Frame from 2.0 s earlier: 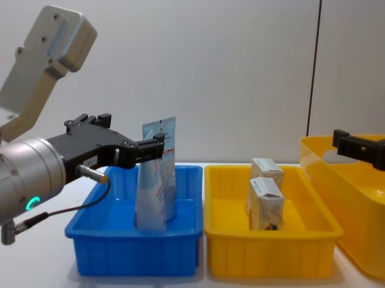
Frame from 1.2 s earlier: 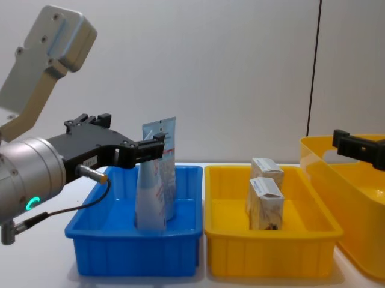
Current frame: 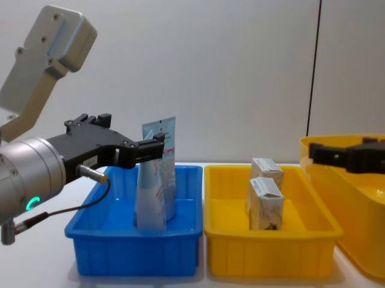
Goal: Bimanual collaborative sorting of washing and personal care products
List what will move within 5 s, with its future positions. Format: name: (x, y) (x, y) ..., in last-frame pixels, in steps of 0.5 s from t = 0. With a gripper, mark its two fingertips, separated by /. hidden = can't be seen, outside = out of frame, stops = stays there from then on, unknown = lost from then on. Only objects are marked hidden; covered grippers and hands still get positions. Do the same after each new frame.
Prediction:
white and yellow soap box: (265, 217) (265, 217) (265, 217) (265, 217) (264, 217) (261, 215) (258, 214) (258, 202) (261, 174) (267, 145) (274, 119)
right gripper: (312, 151)/(366, 144) (277, 171)/(324, 163) (251, 190)/(290, 181) (243, 204)/(277, 193) (238, 210)/(268, 200) (241, 210)/(265, 202) (244, 208)/(262, 203) (246, 196)/(261, 192) (250, 168)/(265, 165) (257, 138)/(273, 136) (264, 112)/(281, 112)

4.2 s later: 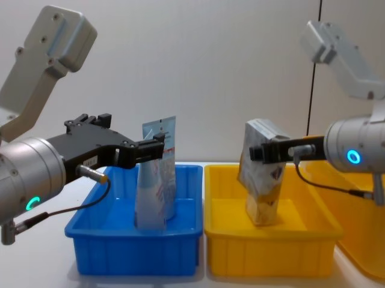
white and yellow soap box: (262, 160) (269, 134) (276, 108) (305, 90) (344, 94) (369, 105) (384, 113) hidden hidden hidden hidden
left gripper: (107, 120)/(161, 142) (107, 120)/(161, 142) (107, 120)/(161, 142) (107, 120)/(161, 142) (107, 120)/(161, 142) (107, 120)/(161, 142) (107, 120)/(161, 142) (107, 120)/(161, 142) (107, 120)/(161, 142) (110, 124)/(164, 145) (112, 128)/(166, 149)
right gripper: (252, 154)/(268, 151) (260, 128)/(276, 126) (267, 102)/(284, 102) (295, 85)/(312, 85) (333, 89)/(351, 89) outside outside outside outside outside outside

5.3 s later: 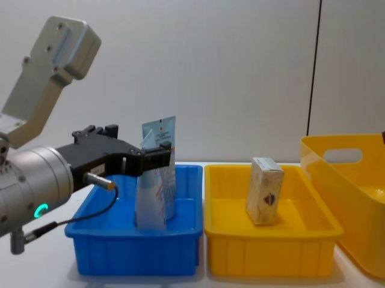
blue and white facial cleanser tube: (150, 191) (150, 191) (150, 191) (151, 191) (151, 191) (151, 190) (149, 190) (147, 184) (144, 159) (141, 120) (152, 67)
left gripper: (114, 131)/(168, 151) (120, 143)/(172, 161) (127, 154)/(176, 171) (131, 157)/(177, 172) (137, 156)/(172, 169) (143, 158)/(167, 167) (149, 160)/(163, 166) (154, 157)/(159, 159) (155, 130)/(161, 132) (153, 89)/(158, 92) (164, 36)/(169, 38)

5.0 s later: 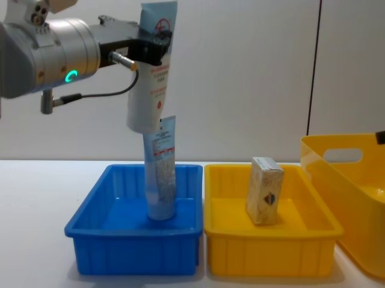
blue and white facial cleanser tube: (152, 67) (162, 48) (173, 36) (197, 31) (205, 43) (195, 47) (202, 55) (208, 59) (212, 64) (214, 68) (215, 71)
left gripper: (164, 36)/(169, 38) (173, 22)/(179, 23) (183, 11)/(188, 12) (204, 2)/(209, 2) (209, 10)/(215, 10) (199, 17)/(205, 17) (206, 24)/(211, 24) (213, 28)/(218, 28) (217, 32)/(222, 32) (219, 35)/(224, 36) (220, 38)/(225, 38)
right gripper: (378, 138)/(384, 129) (340, 134)/(379, 121) (305, 130)/(343, 115) (276, 121)/(309, 103) (256, 110)/(287, 86) (258, 112)/(291, 86) (250, 113)/(285, 87) (235, 117)/(270, 95) (221, 119)/(257, 99) (209, 120)/(245, 101) (199, 121)/(234, 103)

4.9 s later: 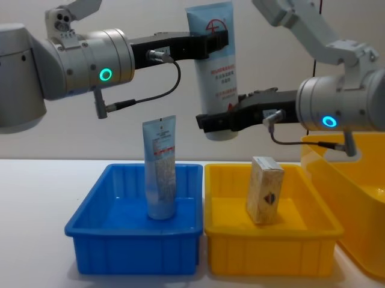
blue and white facial cleanser tube: (215, 71) (215, 71) (214, 71) (213, 71) (213, 73) (223, 70) (263, 60) (304, 51) (332, 63) (357, 71) (378, 68)
left gripper: (220, 38)/(226, 38) (220, 38)/(225, 38) (219, 37)/(225, 38) (218, 37)/(225, 38) (211, 36)/(231, 37) (202, 36)/(238, 37) (200, 36)/(240, 38) stops
right gripper: (200, 121)/(236, 102) (198, 121)/(229, 105) (196, 122)/(221, 108) (195, 122)/(217, 110) (195, 124)/(217, 111) (204, 121)/(226, 109) (243, 112)/(266, 102) (282, 103)/(306, 94) (314, 108)/(337, 100) (343, 112)/(365, 103) (366, 110)/(383, 101)

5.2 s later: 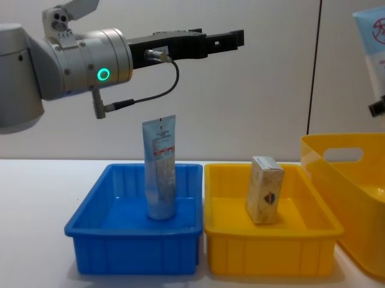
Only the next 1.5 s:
blue and white facial cleanser tube: (384, 68) (384, 108) (381, 160) (371, 161)

